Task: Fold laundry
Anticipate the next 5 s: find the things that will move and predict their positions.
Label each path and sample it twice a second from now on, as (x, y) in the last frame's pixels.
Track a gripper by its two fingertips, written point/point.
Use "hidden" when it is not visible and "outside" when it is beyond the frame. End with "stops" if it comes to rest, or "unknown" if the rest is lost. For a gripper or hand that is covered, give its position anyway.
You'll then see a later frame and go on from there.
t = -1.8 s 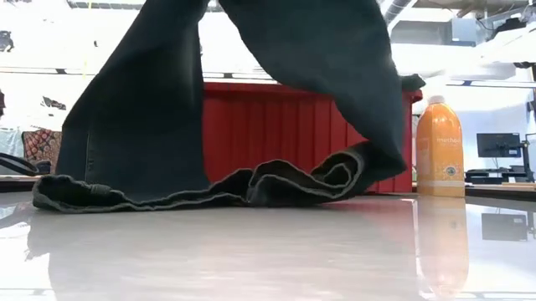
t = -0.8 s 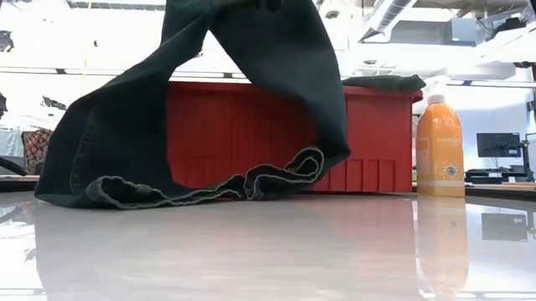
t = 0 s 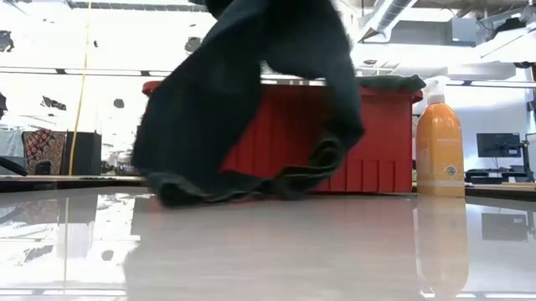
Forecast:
dark blue jeans: (245, 89) (265, 84) (253, 87) (253, 97) (253, 107) (274, 104) (295, 100) (308, 99) (335, 100) (312, 109) (307, 109)
right gripper: outside outside outside outside outside outside (342, 30)/(348, 32) (363, 47)/(368, 48) outside outside outside

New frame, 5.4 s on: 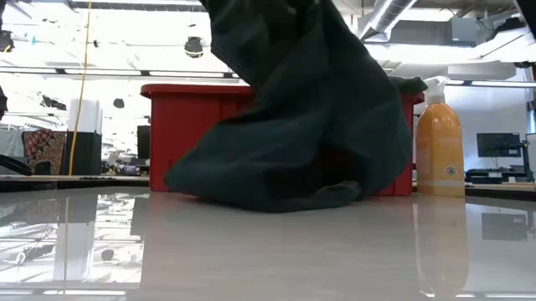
dark blue jeans: (301, 107) (326, 92) (352, 67) (398, 42) (418, 47) (407, 34) (422, 22) (435, 17) (451, 27) (457, 42) (451, 57)

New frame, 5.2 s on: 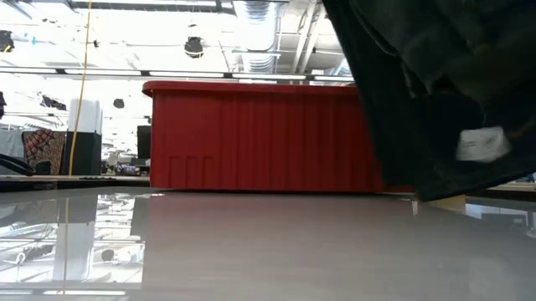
dark blue jeans: (448, 63) (444, 59) (438, 68) (424, 70) (419, 71) (342, 79) (293, 85) (288, 86) (278, 86) (269, 87) (269, 87)

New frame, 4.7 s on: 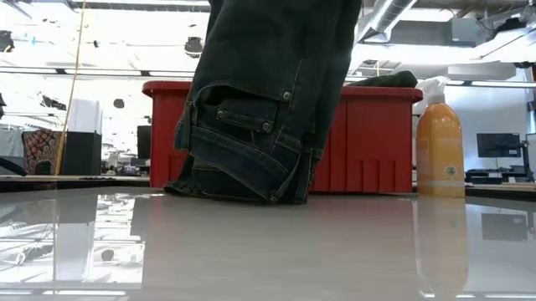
dark blue jeans: (265, 87) (271, 87) (278, 87) (279, 87) (271, 88) (275, 88) (286, 87) (286, 85) (274, 84) (278, 86) (282, 87)

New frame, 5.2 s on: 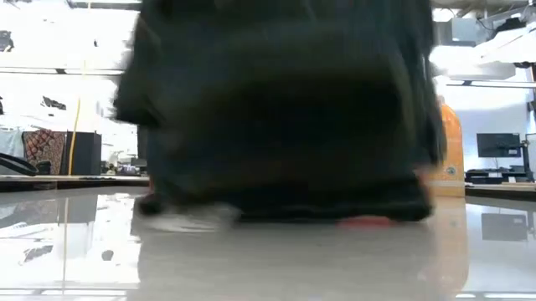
dark blue jeans: (283, 88) (272, 85) (262, 81) (284, 81) (333, 88) (350, 102) (366, 122) (382, 142) (395, 156) (402, 160) (408, 162)
dark green cloth: hidden hidden hidden (384, 84) hidden hidden hidden hidden (383, 78) (384, 73) (385, 73)
left gripper: outside outside outside outside outside outside outside outside (303, 118)/(309, 113) (294, 120)/(299, 115) (282, 120)/(286, 115)
right gripper: outside outside outside outside outside outside outside outside (405, 134)/(425, 138) (411, 158)/(436, 161) (415, 163)/(441, 166)

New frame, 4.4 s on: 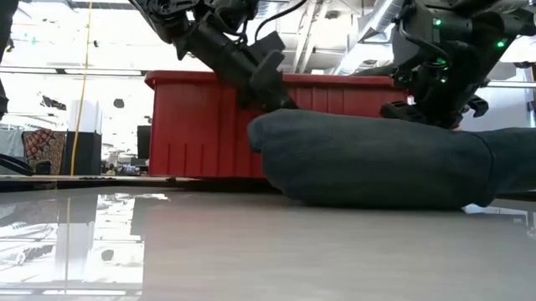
dark blue jeans: (400, 160) (407, 161) (411, 162) (406, 161) (398, 154) (419, 153) (432, 155) stops
red plastic bin: (282, 126) (282, 127) (283, 130) (285, 131) (283, 131) (283, 131) (287, 132) (286, 132) (276, 132) (275, 140) (277, 140)
dark green cloth: (384, 73) (385, 73) (389, 76) (394, 78) (394, 77) (395, 77) (402, 79) (404, 80) (387, 79) (389, 84) (392, 84)
left gripper: (296, 120)/(301, 115) (284, 120)/(289, 115) (283, 117)/(287, 112) (289, 115)/(293, 110) (281, 116)/(285, 112) (277, 117)/(281, 113) (301, 100)/(306, 89) (297, 107)/(302, 99) (281, 93)/(286, 88) (332, 64)/(336, 53) (379, 130)/(389, 122)
right gripper: (410, 157)/(435, 161) (415, 162)/(440, 165) (421, 163)/(440, 166) (424, 142)/(434, 143) (413, 111)/(421, 111) (427, 108)/(435, 108) (429, 118)/(436, 118) (422, 120)/(429, 120) (423, 120)/(430, 120) (423, 120)/(430, 120) (432, 119)/(440, 119)

